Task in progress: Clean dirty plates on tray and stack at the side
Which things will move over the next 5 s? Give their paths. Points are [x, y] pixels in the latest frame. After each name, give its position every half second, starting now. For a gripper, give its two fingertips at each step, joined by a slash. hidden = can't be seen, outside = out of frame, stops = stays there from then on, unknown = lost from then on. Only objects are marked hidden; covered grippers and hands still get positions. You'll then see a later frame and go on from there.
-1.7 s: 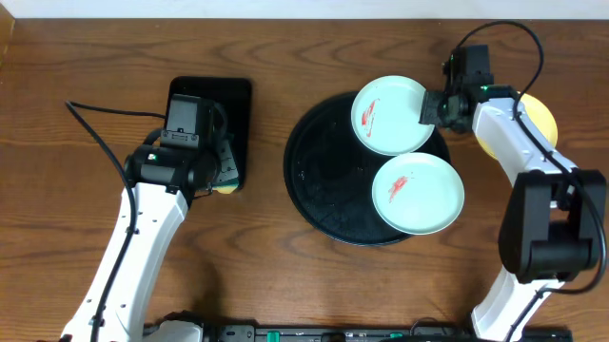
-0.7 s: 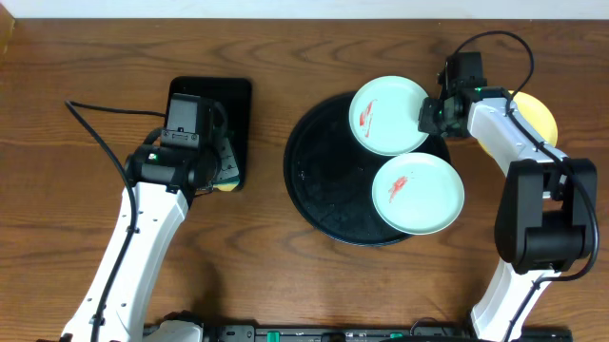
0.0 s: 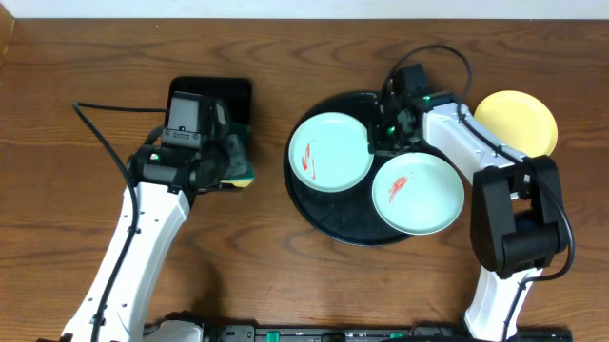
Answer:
pale green plate: [331, 152] [338, 157] [342, 160] [342, 160] [341, 160] [340, 160] [340, 160] [341, 161] [338, 161] stops
green and yellow sponge: [234, 156] [289, 148] [325, 146] [340, 150] [333, 154] [325, 158] [324, 132] [328, 135] [323, 143] [302, 130] [317, 146]
robot's left gripper: [242, 156]/[246, 155] [295, 153]/[300, 153] [330, 146]/[334, 146] [346, 154]/[350, 153] [341, 166]/[345, 165] [318, 163]/[322, 163] [302, 127]/[307, 127] [336, 144]/[340, 143] [324, 152]/[328, 152] [300, 149]/[304, 149] [327, 143]/[332, 142]
robot's right gripper: [372, 148]/[372, 148] [381, 159]/[381, 159] [381, 159]/[381, 159] [381, 159]/[381, 159] [382, 159]/[382, 159] [380, 160]/[380, 160] stops

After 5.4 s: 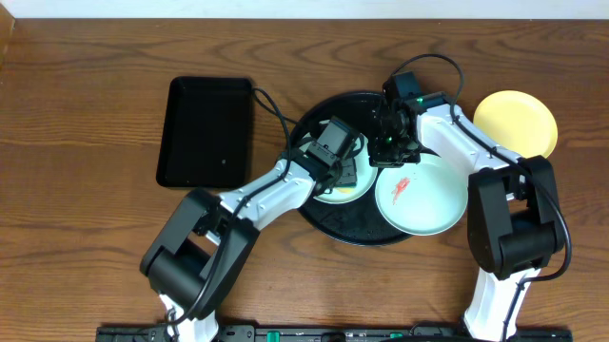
green and yellow sponge: [338, 166] [332, 166] [314, 153] [319, 135] [339, 123] [321, 119] [318, 119] [321, 121] [321, 126] [313, 127] [318, 131]
robot's left gripper: [344, 170]/[348, 170] [336, 173]/[340, 173] [306, 166]/[310, 167] [294, 142]/[299, 143] [344, 133]/[348, 134] [325, 126]/[328, 126] [324, 127]/[328, 127] [328, 129]/[332, 129] [318, 130]/[323, 130] [294, 123]/[298, 123] [320, 135]/[324, 136]

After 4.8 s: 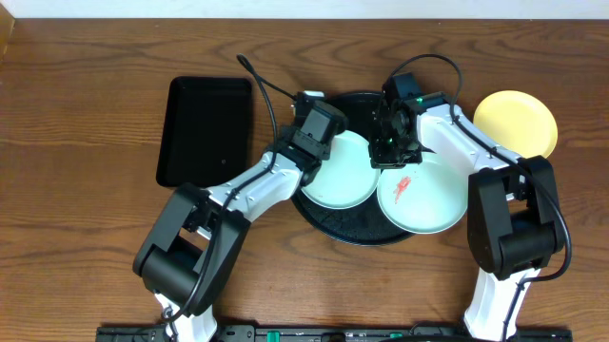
pale green plate: [340, 169] [340, 169] [339, 168] [339, 165] [346, 154] [385, 119] [374, 108] [381, 123] [342, 146] stops
green and yellow sponge: [314, 127] [324, 136] [315, 129] [298, 103] [226, 143] [206, 158] stops
robot's left gripper: [310, 131]/[314, 132] [323, 137]/[327, 138] [314, 127]/[319, 128] [289, 111]/[294, 111] [228, 138]/[232, 137] [206, 158]/[211, 156] [207, 162]/[211, 160] stops
robot's right gripper: [380, 165]/[380, 165] [380, 165]/[380, 165] [380, 166]/[380, 166] [380, 165]/[380, 165] [388, 140]/[388, 140] [414, 91]/[414, 91] [388, 83]/[388, 83] [416, 86]/[416, 86] [510, 98]/[510, 98] [440, 100]/[462, 104] [363, 129]/[386, 127]

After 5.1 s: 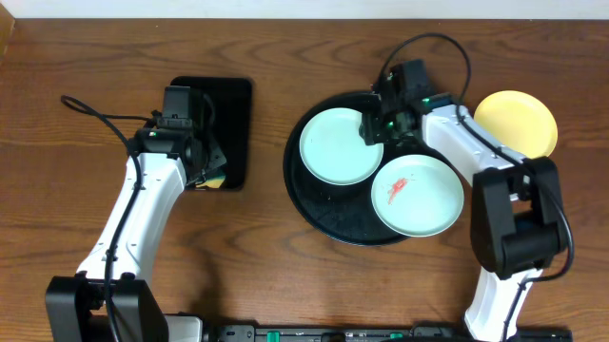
pale green plate: [342, 146] [341, 144] [409, 115] [479, 99] [497, 112] [515, 125] stops
pale green plate: [418, 195] [418, 195] [418, 195] [418, 195] [418, 195] [418, 195] [418, 195] [418, 195] [410, 193] [384, 181] [361, 166]
green and yellow sponge: [207, 161] [208, 161] [208, 161] [208, 161] [208, 161] [208, 161] [208, 161] [210, 161] [211, 161] [228, 161] [282, 161]
robot's left gripper: [207, 163]/[212, 161] [209, 162]/[213, 160] [209, 162]/[213, 160] [209, 162]/[213, 160] [209, 163]/[213, 161] [209, 163]/[213, 161] [209, 163]/[213, 161] [211, 162]/[216, 160] [211, 161]/[216, 159] [225, 158]/[229, 157] [294, 163]/[298, 163]
robot's right gripper: [362, 132]/[384, 130] [377, 138]/[377, 138] [442, 85]/[442, 85] [571, 118]/[571, 118] [549, 141]/[549, 141] [550, 131]/[561, 140] [487, 170]/[502, 183] [445, 214]/[473, 232] [446, 228]/[446, 228] [420, 186]/[420, 186] [400, 176]/[400, 176]

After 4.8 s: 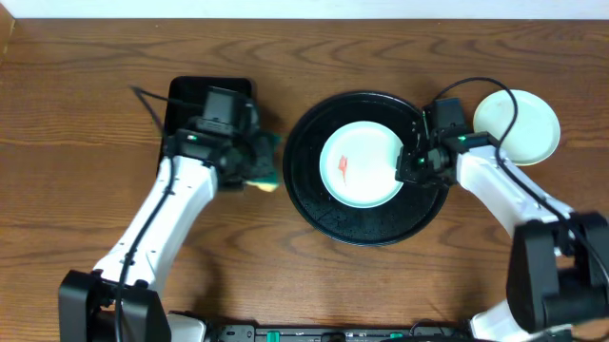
pale green plate: [363, 164] [358, 169] [357, 171] [357, 172] stops
green and yellow sponge: [261, 161] [324, 160] [346, 166] [362, 168] [356, 170] [350, 169] stops
robot's left gripper: [271, 163]/[275, 162] [332, 164]/[336, 164] [349, 167]/[357, 167] [354, 169]/[377, 169] [329, 168]/[350, 173] [323, 144]/[344, 149] [340, 169]/[359, 174] [344, 173]/[360, 178] [341, 168]/[357, 176] [343, 170]/[359, 179] [346, 173]/[362, 181]
robot's right gripper: [403, 174]/[403, 174] [397, 179]/[397, 179] [395, 180]/[395, 180] [395, 182]/[395, 182] stops

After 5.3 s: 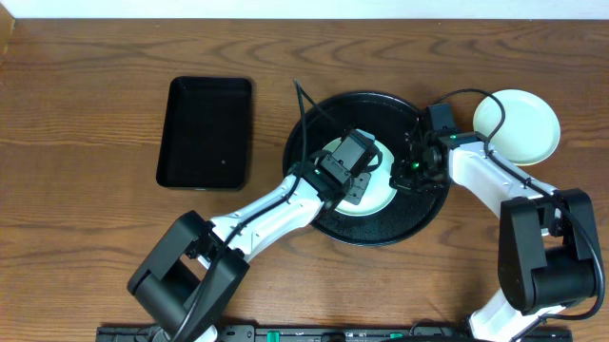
pale green plate: [358, 176] [358, 176] [358, 176] [358, 176] [358, 176] [358, 177] [359, 179] [359, 180] [359, 180] [369, 159] [387, 126]
green and yellow sponge: [347, 168] [348, 169] [348, 167] [349, 159] [349, 158] [349, 151] [349, 137] [347, 147] [318, 140] [281, 131] [251, 135]
robot's left gripper: [348, 172]/[363, 181] [349, 176]/[363, 183] [355, 177]/[357, 178] [365, 156]/[367, 157] [356, 176]/[358, 177] [330, 168]/[332, 168] [336, 128]/[339, 128] [353, 170]/[355, 170] [313, 162]/[315, 162] [277, 126]/[279, 126] [223, 122]/[225, 121]
robot's right gripper: [395, 186]/[395, 186] [395, 186]/[395, 186] [395, 187]/[395, 187] [395, 187]/[395, 187] [395, 187]/[395, 187] [396, 189]/[396, 189] [396, 190]/[396, 190] [396, 190]/[396, 190] [396, 191]/[396, 191] [407, 181]/[407, 181] [446, 117]/[446, 117]

